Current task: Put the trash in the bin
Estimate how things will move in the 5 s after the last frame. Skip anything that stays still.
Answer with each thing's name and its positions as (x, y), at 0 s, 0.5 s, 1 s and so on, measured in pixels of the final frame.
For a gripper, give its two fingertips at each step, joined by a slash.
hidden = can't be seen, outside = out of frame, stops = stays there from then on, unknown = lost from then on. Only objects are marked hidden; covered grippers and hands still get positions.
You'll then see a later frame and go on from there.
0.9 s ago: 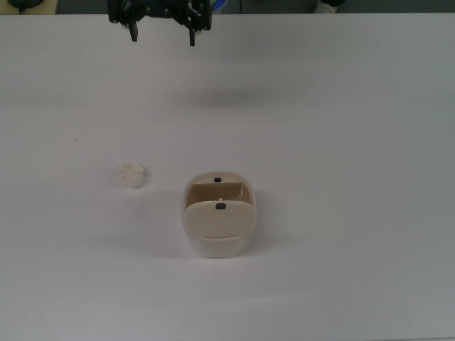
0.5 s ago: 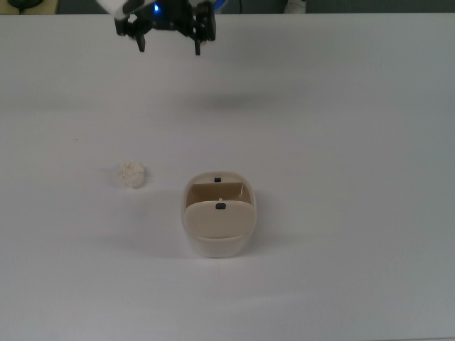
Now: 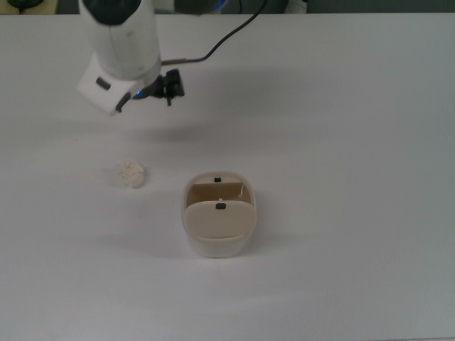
crumpled white paper ball: (132, 174) (132, 174) (132, 174) (132, 174) (129, 170) (160, 183) (182, 193) hidden hidden hidden hidden
gripper: (122, 107)/(167, 101) (110, 145)/(153, 140) (112, 166)/(154, 165) (120, 174)/(148, 174) (118, 171)/(133, 171) (156, 181)/(171, 180) (178, 194)/(194, 192) (203, 193)/(230, 188) (193, 186)/(243, 182) (162, 107)/(212, 112) (118, 56)/(170, 66)

